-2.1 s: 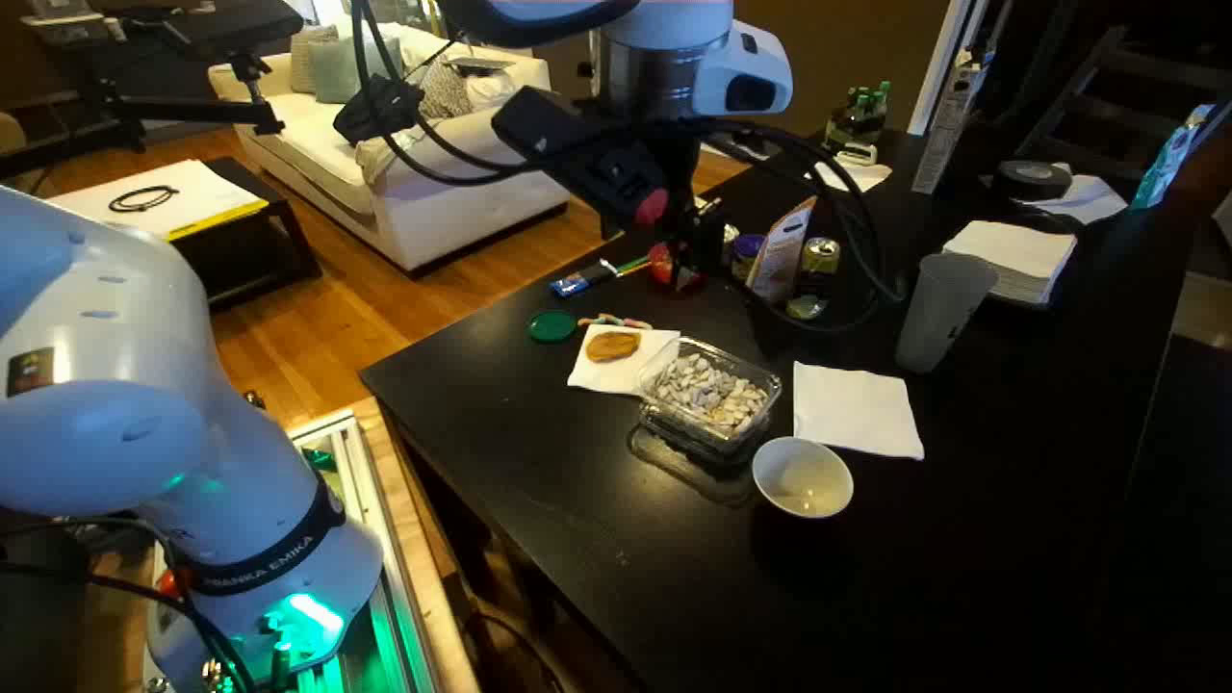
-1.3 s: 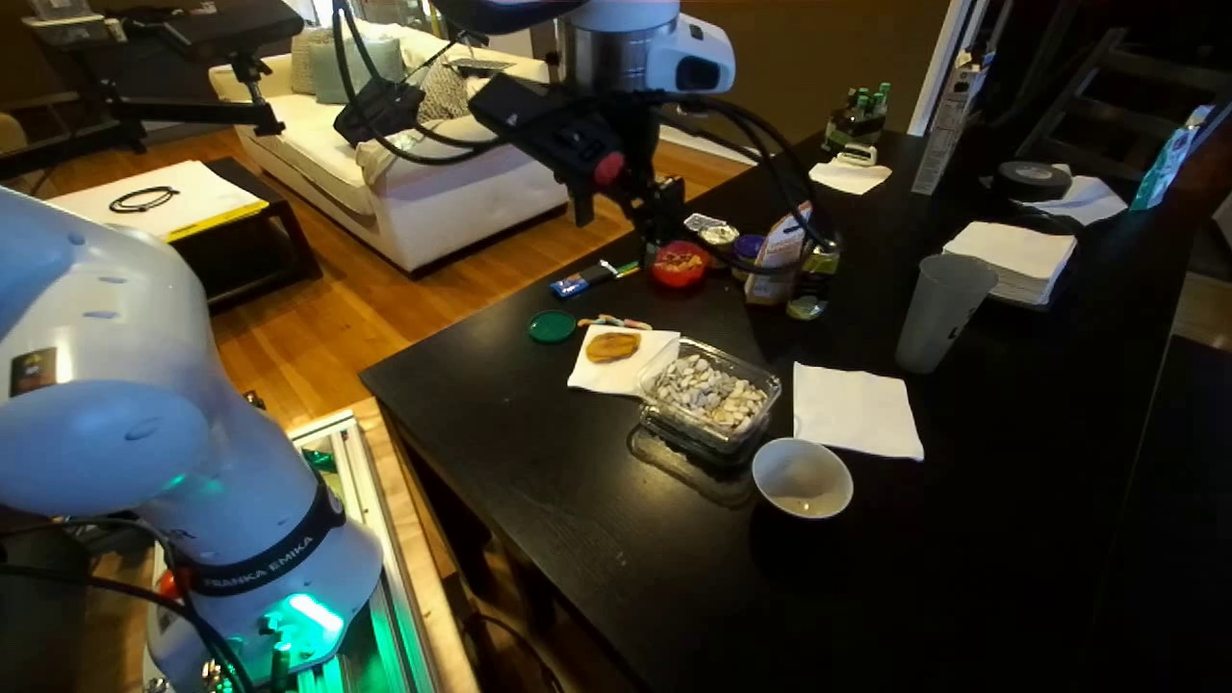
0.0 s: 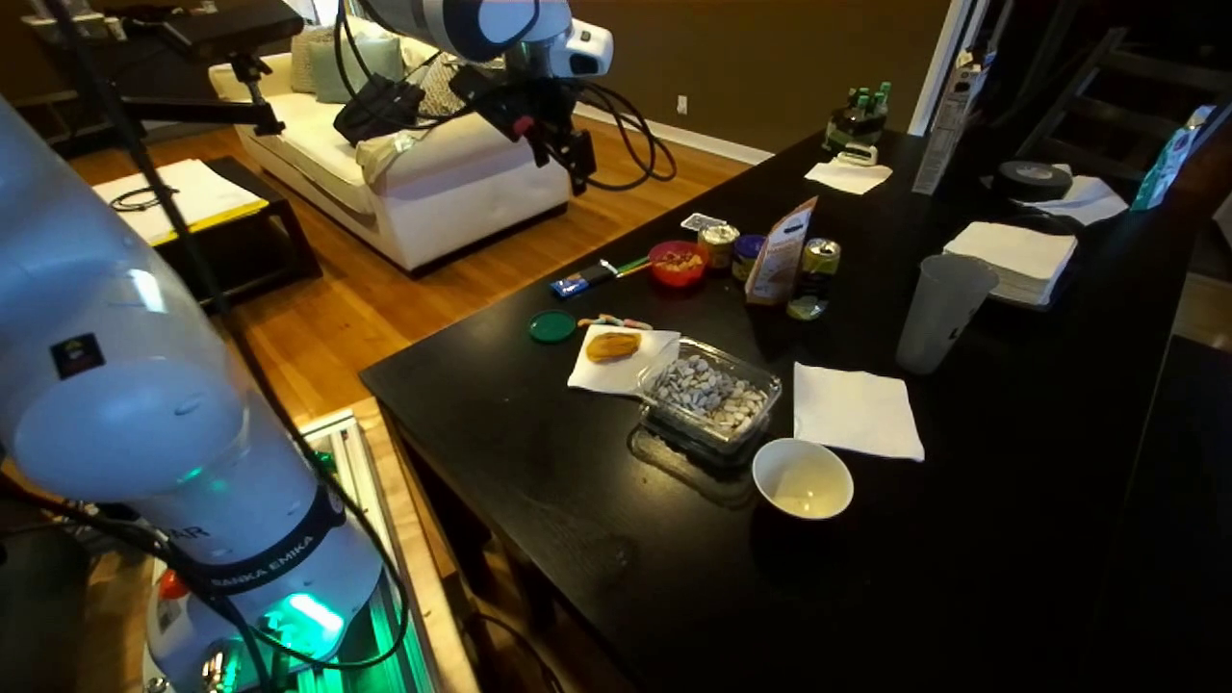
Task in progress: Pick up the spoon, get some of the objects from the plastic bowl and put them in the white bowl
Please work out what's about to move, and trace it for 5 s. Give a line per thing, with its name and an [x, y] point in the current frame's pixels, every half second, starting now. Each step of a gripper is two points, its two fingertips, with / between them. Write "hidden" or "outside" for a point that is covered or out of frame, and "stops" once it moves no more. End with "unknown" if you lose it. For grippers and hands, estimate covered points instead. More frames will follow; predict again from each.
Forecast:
gripper: [580, 191]/[546, 165] [582, 190]/[548, 164] [580, 198]/[551, 178] [578, 201]/[556, 181] [606, 214]/[583, 198] [621, 230]/[598, 219] [622, 234]/[599, 222] [628, 253]/[610, 241] [628, 248]/[615, 241] [642, 246]/[629, 239] [649, 255]/[641, 250]

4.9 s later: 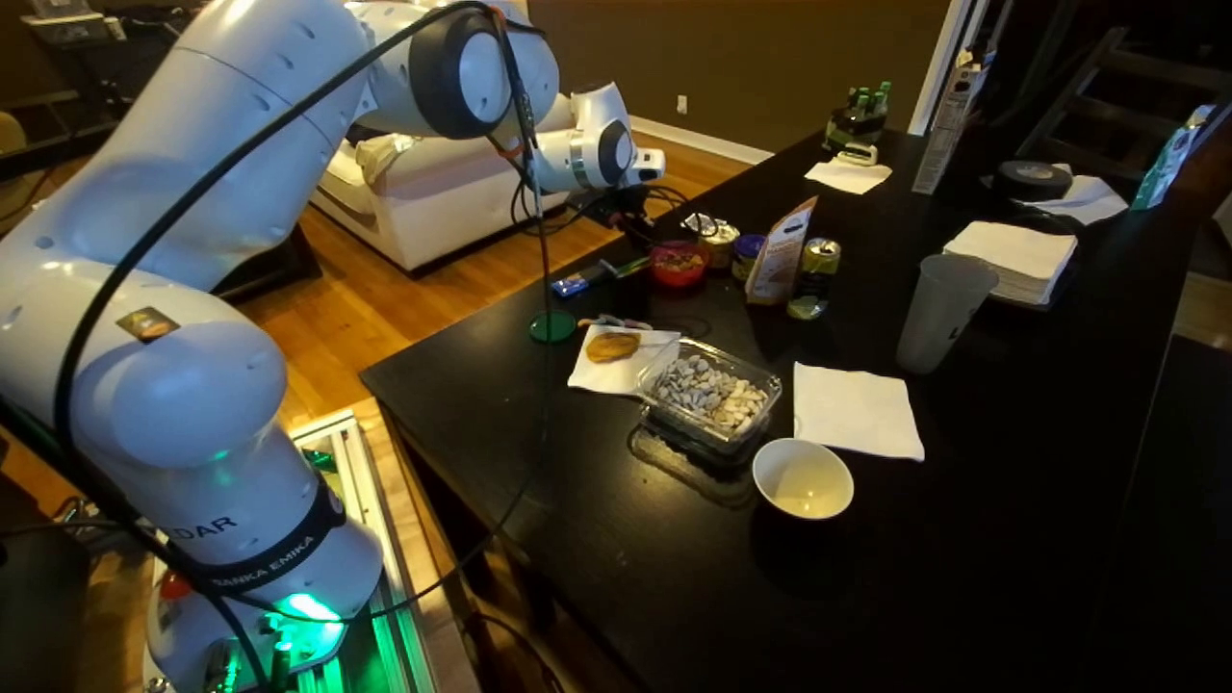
green spoon: [624, 270] [624, 270] [626, 269] [634, 265] [635, 257] [618, 220] [614, 234] [618, 245] [630, 255] [643, 264] [643, 281]
gripper: [649, 253]/[638, 247] [649, 255]/[642, 251] [650, 256]/[641, 252] [651, 261]/[643, 257] [645, 259]/[641, 256] [624, 221]/[620, 219] [615, 226]/[612, 225] [614, 247]/[612, 244] [627, 249]/[626, 247] [654, 263]/[655, 260] [642, 289]/[645, 286]

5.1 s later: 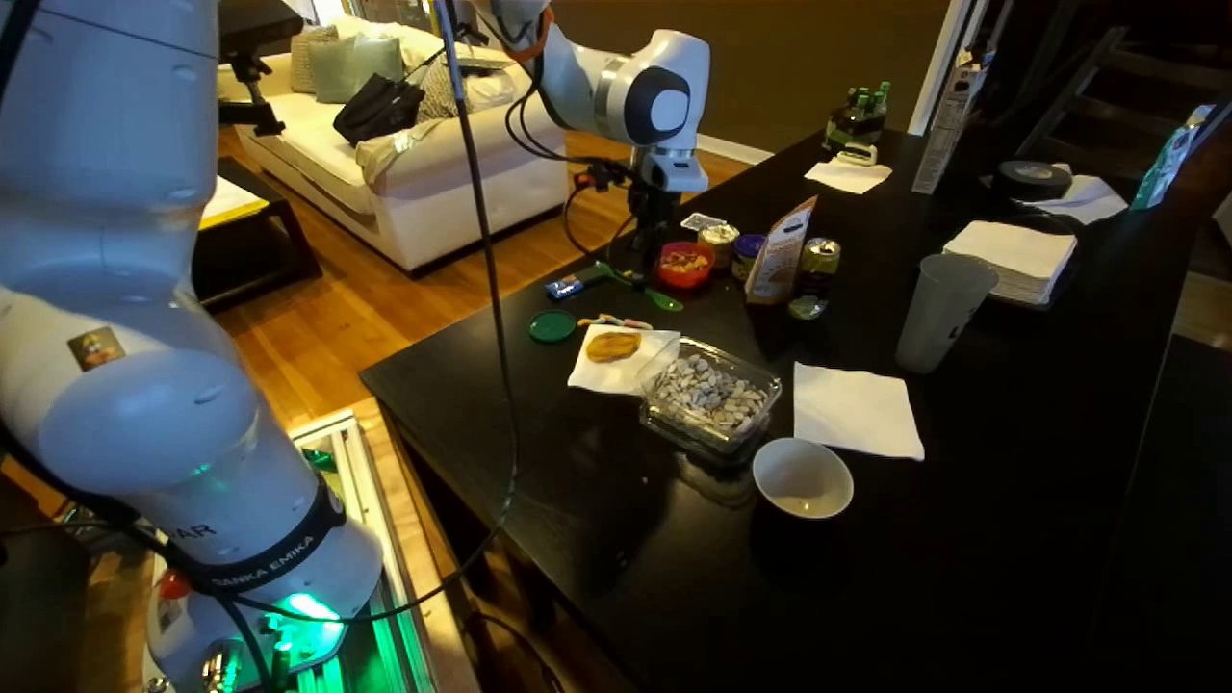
green spoon: [641, 287] [645, 285] [660, 289] [669, 302] [668, 311] [667, 321] [657, 330] [642, 338] [631, 343] [645, 343] [666, 345]
gripper: [640, 291]/[644, 288] [640, 289]/[643, 286] [660, 288]/[664, 284] [666, 314]/[671, 311] [662, 327]/[667, 324] [662, 329]/[668, 326] [660, 338]/[664, 334] [644, 353]/[647, 348] [630, 355]/[632, 348] [646, 355]/[648, 348] [669, 360]/[672, 353]

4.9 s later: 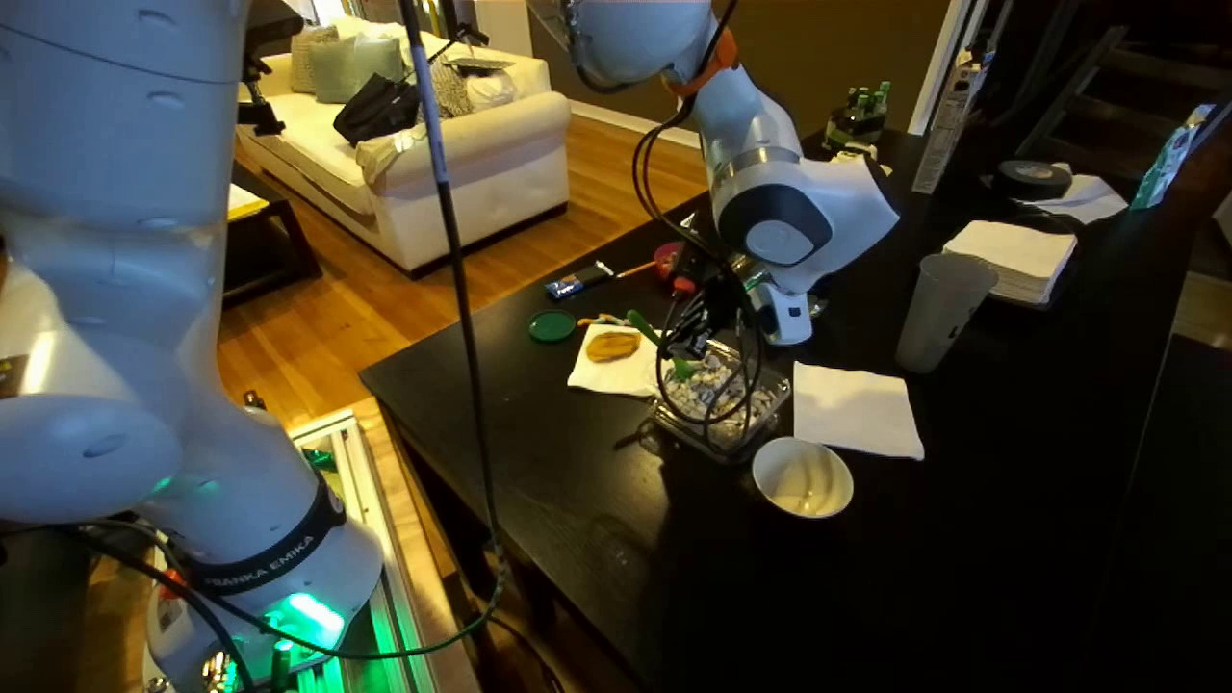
green spoon: [660, 343] [682, 352] [686, 360] [689, 368] [689, 376] [689, 380] [689, 376] [695, 375] [721, 381] [745, 393] [762, 416]
small whitish cereal pieces: [699, 383] [719, 381] [719, 385] [721, 388] [723, 389] [724, 390] [725, 386] [731, 385] [757, 393] [780, 410] [799, 443]
gripper: [663, 359]/[666, 352] [687, 366]/[690, 359] [692, 374]/[695, 367] [698, 383]/[701, 375] [698, 391]/[702, 384] [694, 394]/[697, 387] [693, 386]/[696, 379] [697, 382]/[701, 375] [704, 382]/[709, 375] [741, 393]/[746, 387] [760, 424]/[766, 418]

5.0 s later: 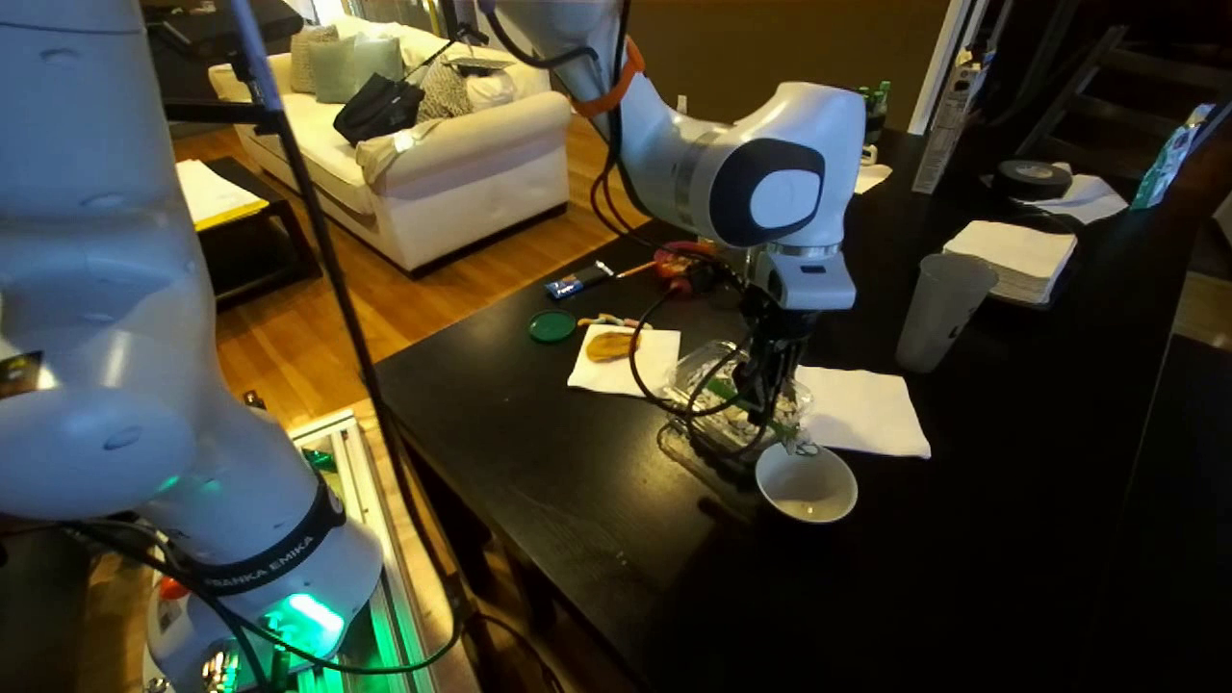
green spoon: [762, 416] [774, 437] [775, 447] [780, 451] [782, 456] [789, 462] [789, 472] [776, 464] [764, 457] [737, 439] [700, 407]
small whitish cereal pieces: [799, 443] [810, 466] [811, 474] [824, 479] [826, 479] [827, 482] [797, 502] stops
gripper: [760, 424]/[766, 418] [771, 446]/[778, 442] [767, 450]/[773, 446] [780, 457]/[785, 454] [779, 460]/[782, 458] [788, 467]/[790, 466] [791, 474]/[791, 474] [798, 463]/[798, 466] [777, 461]/[777, 465] [738, 439]/[738, 441] [705, 411]/[703, 410]

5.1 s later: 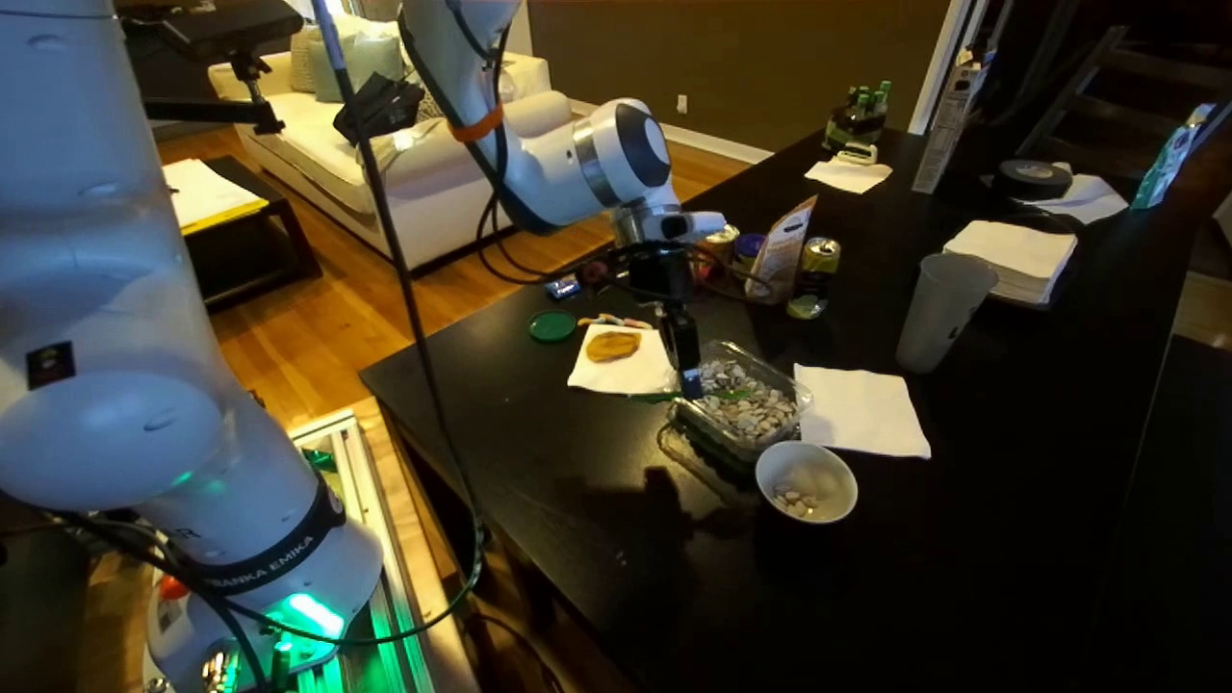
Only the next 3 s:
green spoon: [689, 397] [676, 371] [662, 362] [646, 363] [632, 369] [624, 381] [624, 381]
gripper: [698, 398]/[696, 397] [681, 363]/[678, 361] [673, 359]/[669, 357] [651, 350]/[645, 347] [639, 371]/[633, 368] [639, 379]/[621, 371] [623, 329]/[586, 314]

